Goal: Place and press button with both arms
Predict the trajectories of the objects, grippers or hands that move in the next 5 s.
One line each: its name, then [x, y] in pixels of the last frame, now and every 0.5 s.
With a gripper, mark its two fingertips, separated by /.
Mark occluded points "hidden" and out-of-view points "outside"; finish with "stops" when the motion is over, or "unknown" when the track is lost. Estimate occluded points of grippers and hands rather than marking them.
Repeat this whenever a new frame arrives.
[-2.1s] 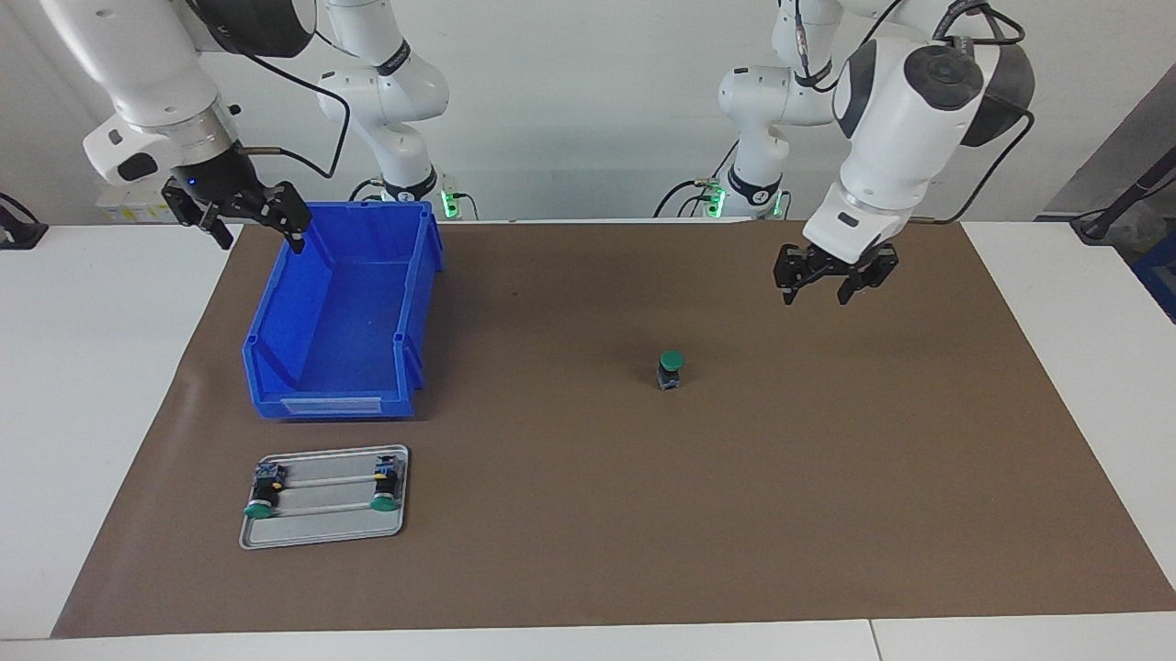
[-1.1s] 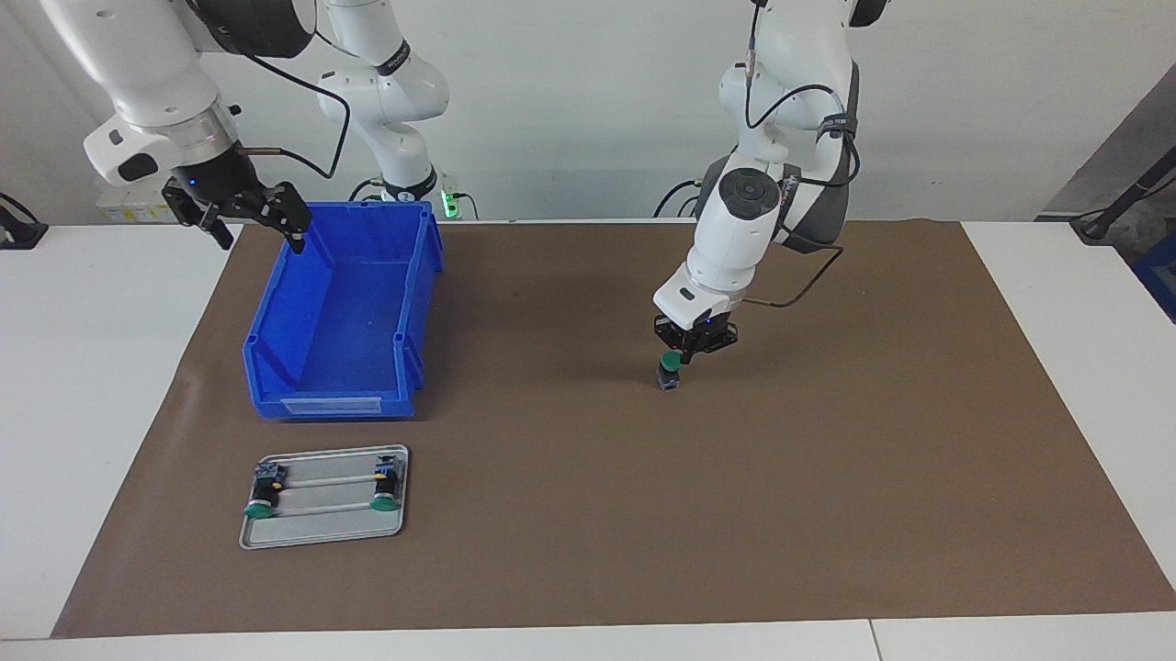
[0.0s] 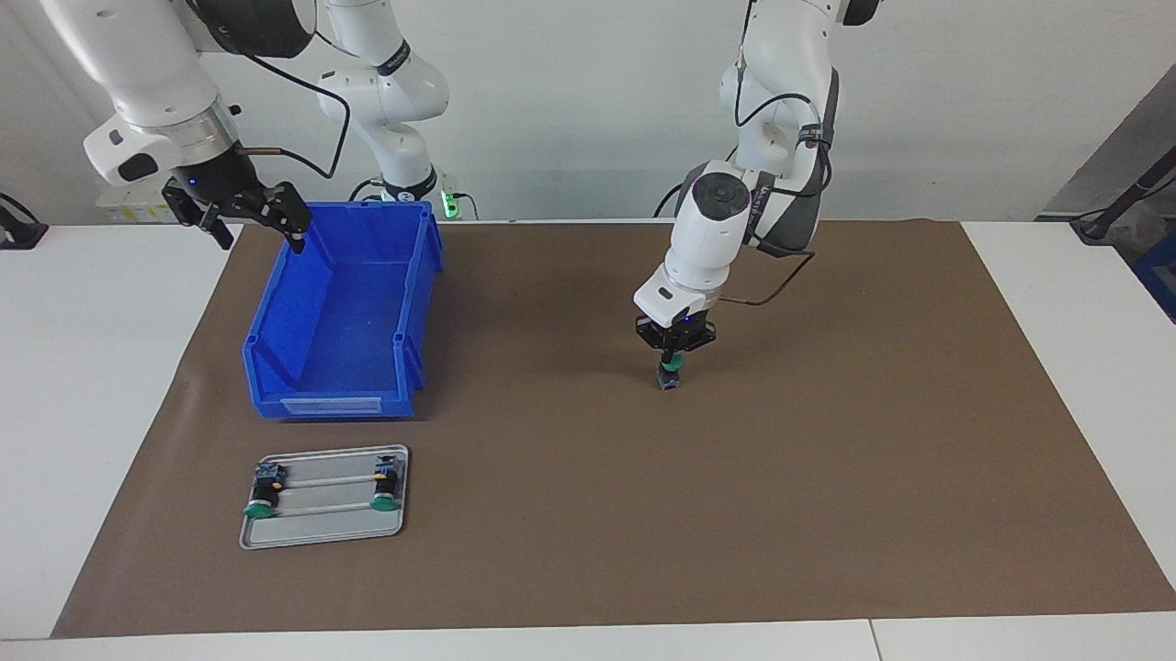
robot's left gripper: [664, 360]/[665, 360] [667, 360]/[668, 360] [667, 360]/[667, 360] [666, 361]/[667, 361] [672, 353]/[673, 353] [761, 351]/[762, 351] [860, 336]/[861, 336] [887, 315]/[888, 315] [890, 291]/[925, 293] [886, 283]/[953, 288] [886, 280]/[954, 284]
robot's right gripper: [231, 244]/[298, 248] [231, 244]/[298, 248] [231, 244]/[298, 248] [231, 244]/[298, 248] [231, 244]/[298, 248] [230, 243]/[297, 247] [237, 257]/[305, 260] [418, 304]/[479, 311] [582, 347]/[638, 349] [648, 352]/[699, 347] [648, 360]/[697, 354]

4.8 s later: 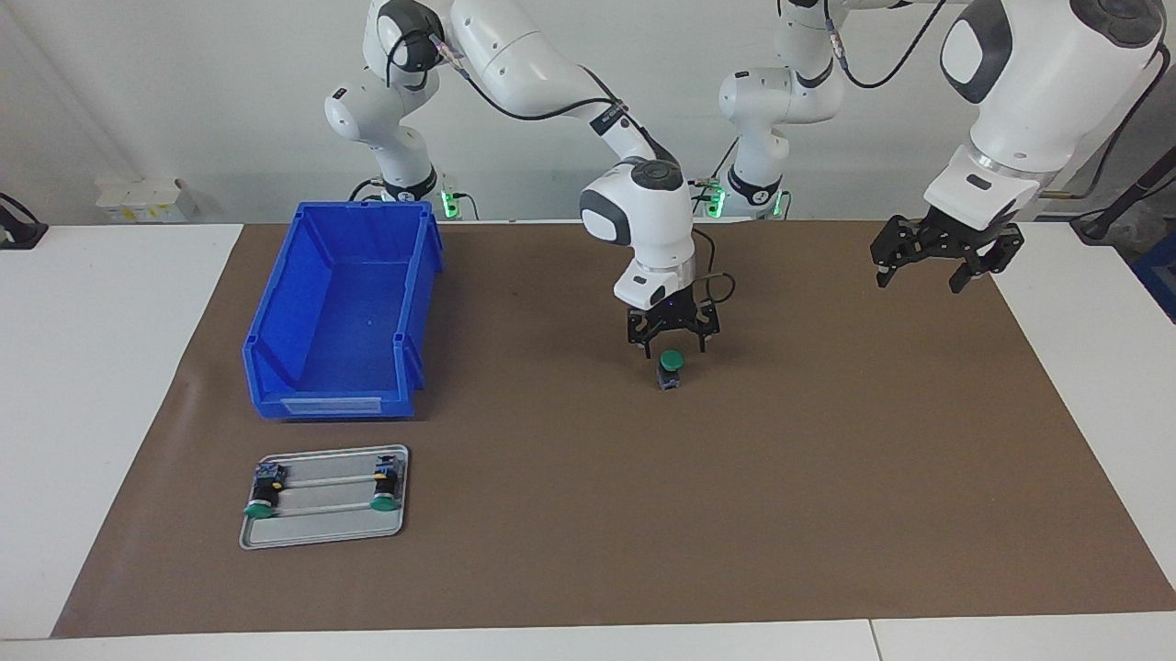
green-capped push button: [669, 371] [669, 371] [669, 371] [662, 380] [543, 373] [423, 354] [347, 330] [350, 334] [362, 338] stops
robot's left gripper: [886, 281]/[954, 285] [879, 279]/[945, 283] [862, 284]/[924, 288] stops
robot's right gripper: [651, 357]/[700, 351] [647, 365]/[696, 359] [657, 368]/[687, 364] [654, 377]/[676, 375] [553, 366]/[579, 367] [386, 341]/[412, 343] [330, 323]/[353, 322] [346, 332]/[367, 330] [347, 332]/[374, 330] [330, 325]/[379, 321] [285, 294]/[343, 295]

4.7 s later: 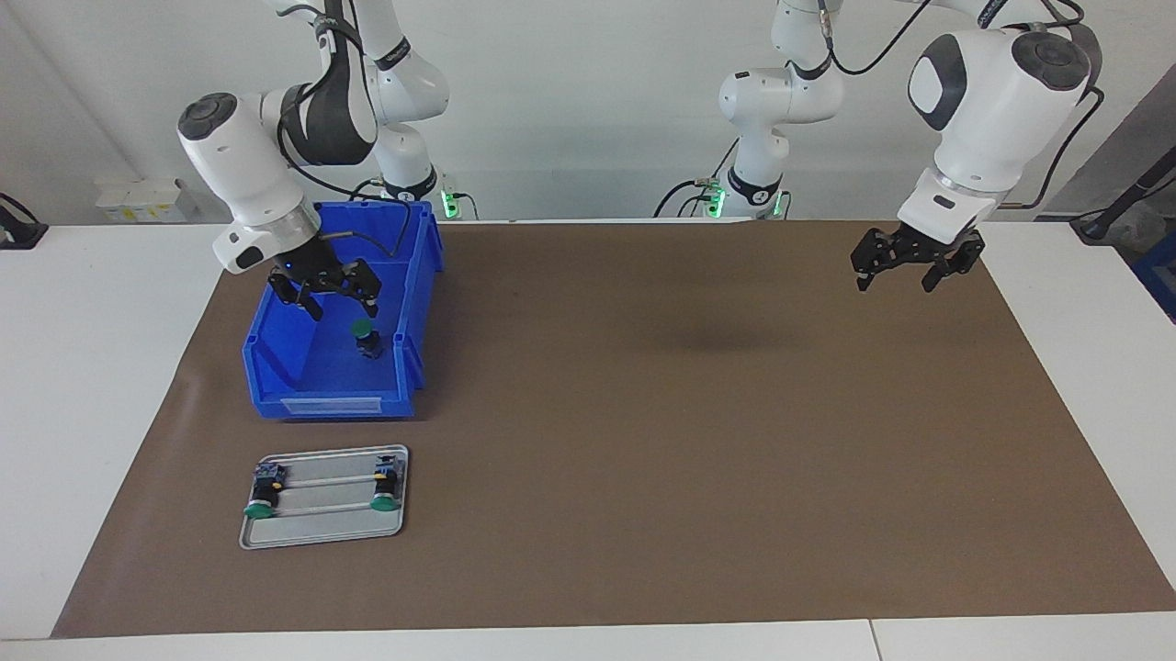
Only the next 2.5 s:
robot's right gripper: [322, 318]/[373, 314] [276, 281]/[336, 284] [233, 242]/[300, 250] [224, 248]/[293, 253] stops

